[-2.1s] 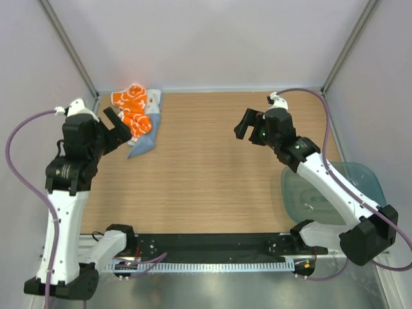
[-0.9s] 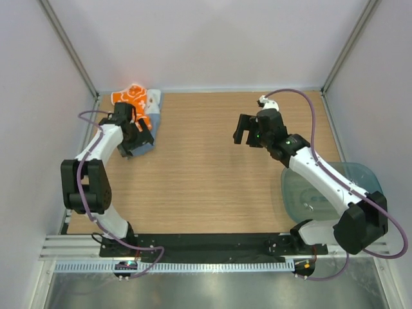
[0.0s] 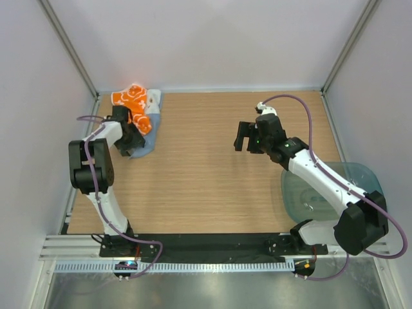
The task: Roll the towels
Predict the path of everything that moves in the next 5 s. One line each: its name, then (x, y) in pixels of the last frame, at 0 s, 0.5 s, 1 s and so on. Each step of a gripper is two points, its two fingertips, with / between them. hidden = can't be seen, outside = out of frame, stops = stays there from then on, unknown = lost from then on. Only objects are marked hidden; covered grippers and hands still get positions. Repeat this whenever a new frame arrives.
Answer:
blue towel with white bear: (147, 124) (153, 112) (159, 100) (204, 156) (205, 160) (205, 160) (198, 169) (184, 189) (184, 189) (184, 189) (187, 176)
robot's left gripper: (131, 155)/(143, 147) (144, 141)/(144, 141) (157, 72)/(157, 72) (186, 125)/(203, 118) (151, 117)/(171, 108) (159, 136)/(175, 127) (155, 135)/(171, 125) (150, 151)/(166, 142) (172, 167)/(186, 163) (182, 173)/(187, 171) (189, 143)/(189, 143)
robot's right gripper: (236, 144)/(257, 145) (238, 146)/(259, 148) (248, 141)/(272, 143) (252, 141)/(275, 144) (230, 154)/(252, 153) (210, 164)/(231, 161) (196, 171)/(196, 171) (196, 179)/(215, 169) (214, 165)/(235, 160) (218, 167)/(238, 162) (222, 166)/(243, 162)

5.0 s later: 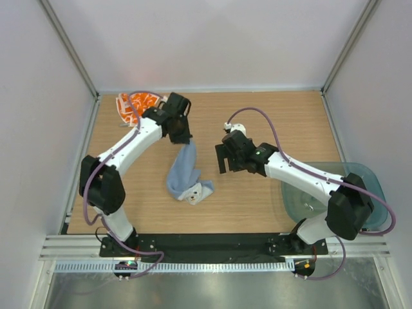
blue towel with white bear: (187, 176) (204, 116) (198, 165) (198, 165) (198, 165) (198, 165) (198, 165) (198, 165) (198, 165) (197, 167) (195, 169)
robot's left gripper: (189, 142)/(189, 142) (197, 89)/(197, 89) (216, 139)/(221, 140) (183, 150)/(191, 150) (152, 162)/(161, 160) (148, 164)/(159, 162) stops
robot's right gripper: (222, 166)/(243, 162) (254, 131)/(280, 133) (255, 130)/(281, 132) (231, 152)/(247, 151) (207, 171)/(219, 169) (202, 166)/(211, 164) (205, 164)/(214, 162) (205, 162)/(212, 161) (203, 162)/(211, 160) (204, 163)/(207, 163) (207, 165)/(207, 165)

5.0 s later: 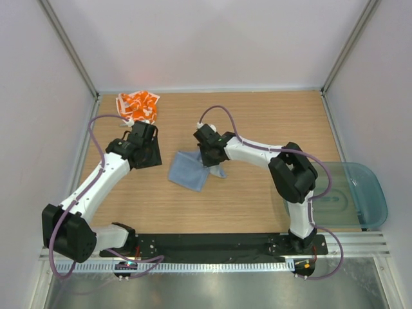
blue towel with white bear: (195, 169) (215, 167) (248, 167) (243, 176) (244, 177) (244, 177) (240, 176) (230, 175) stops
robot's left gripper: (148, 165)/(159, 163) (149, 165)/(159, 163) (161, 157)/(173, 154) (200, 148)/(213, 146) (220, 143)/(234, 142) (231, 148)/(231, 148) (218, 151)/(218, 151) (186, 158)/(186, 158) (160, 150)/(166, 149) (180, 154)/(198, 155) (187, 155)/(197, 155)
robot's right gripper: (207, 165)/(207, 165) (204, 145)/(204, 145) (261, 150)/(261, 150) (265, 167)/(265, 167) (262, 171)/(262, 171) (262, 171)/(262, 171) (263, 168)/(263, 168) (255, 166)/(255, 166) (266, 160)/(266, 160) (262, 166)/(262, 166) (261, 166)/(261, 166)

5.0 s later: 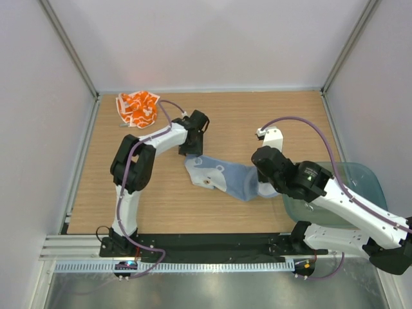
blue towel with white bear: (229, 177) (225, 172) (210, 175) (194, 186) (205, 172) (206, 160) stops
robot's left gripper: (187, 155)/(197, 155) (188, 157)/(188, 157) (141, 140)/(141, 140) (155, 148)/(156, 148) (162, 149)/(162, 149) (160, 136)/(162, 135) (140, 141)/(158, 136) (138, 188)/(154, 178) (149, 182)/(157, 176) (151, 178)/(156, 174) (151, 177)/(151, 177)
robot's right gripper: (261, 166)/(261, 166) (260, 163)/(260, 163) (278, 156)/(278, 156) (260, 139)/(260, 139) (247, 142)/(247, 142) (254, 132)/(254, 132) (251, 126)/(268, 128) (260, 137)/(279, 142) (258, 147)/(276, 151) (258, 147)/(276, 152) (253, 160)/(269, 163)

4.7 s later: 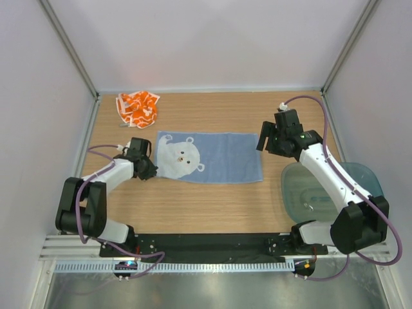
blue towel with white bear: (208, 158) (203, 160) (198, 162) (197, 162) (197, 163) (197, 169) (197, 169) (198, 167) (199, 165) stops
robot's left gripper: (154, 175)/(154, 174) (145, 175)/(145, 175) (141, 180)/(141, 180) (140, 181)/(140, 181) (140, 183)/(140, 183) (140, 184)/(140, 184) (138, 179)/(138, 179) (140, 165)/(140, 165) (144, 157)/(144, 157) (146, 155)/(146, 155) (138, 152)/(151, 146)
robot's right gripper: (258, 147)/(276, 152) (253, 175)/(266, 178) (249, 183)/(257, 185) (251, 181)/(256, 183) (253, 182)/(254, 182) (252, 183)/(253, 183) (260, 179)/(261, 180) (256, 164)/(258, 165) (255, 159)/(256, 160) (254, 158)/(255, 158) (249, 149)/(265, 152)

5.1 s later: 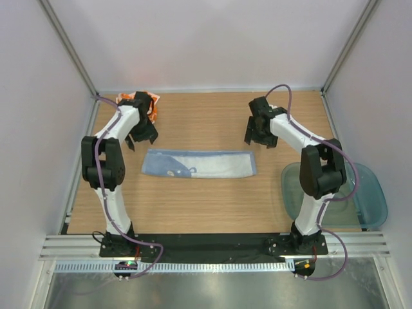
robot's left gripper: (135, 150)/(151, 143) (140, 164)/(154, 157) (146, 177)/(159, 169) (141, 177)/(152, 168) (145, 159)/(157, 151) (156, 171)/(163, 166) (150, 169)/(156, 164) (142, 169)/(155, 159) (131, 151)/(149, 141) (132, 159)/(151, 150) (133, 159)/(152, 150)
robot's right gripper: (250, 144)/(267, 147) (238, 149)/(241, 150) (239, 171)/(241, 171) (244, 169)/(246, 170) (244, 170)/(248, 171) (247, 170)/(250, 171) (246, 169)/(250, 171) (243, 162)/(254, 166) (249, 167)/(262, 173) (249, 172)/(256, 178) (250, 168)/(253, 171)

